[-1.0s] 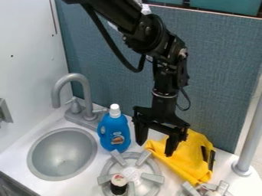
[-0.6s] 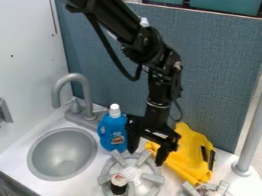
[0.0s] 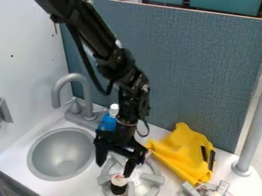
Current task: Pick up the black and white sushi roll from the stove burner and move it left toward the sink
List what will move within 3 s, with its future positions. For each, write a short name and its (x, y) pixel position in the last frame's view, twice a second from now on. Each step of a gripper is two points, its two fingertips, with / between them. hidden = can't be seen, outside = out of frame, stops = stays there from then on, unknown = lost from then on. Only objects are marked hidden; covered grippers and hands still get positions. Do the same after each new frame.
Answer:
black and white sushi roll: (119, 184) (119, 184) (119, 184) (116, 180) (106, 179) (94, 179) (82, 179)
black robot gripper: (100, 166)/(126, 177) (104, 175)/(130, 183) (102, 181)/(129, 189) (106, 179)/(126, 184) (97, 178)/(115, 183) (85, 179)/(103, 182) (73, 179)/(90, 182)

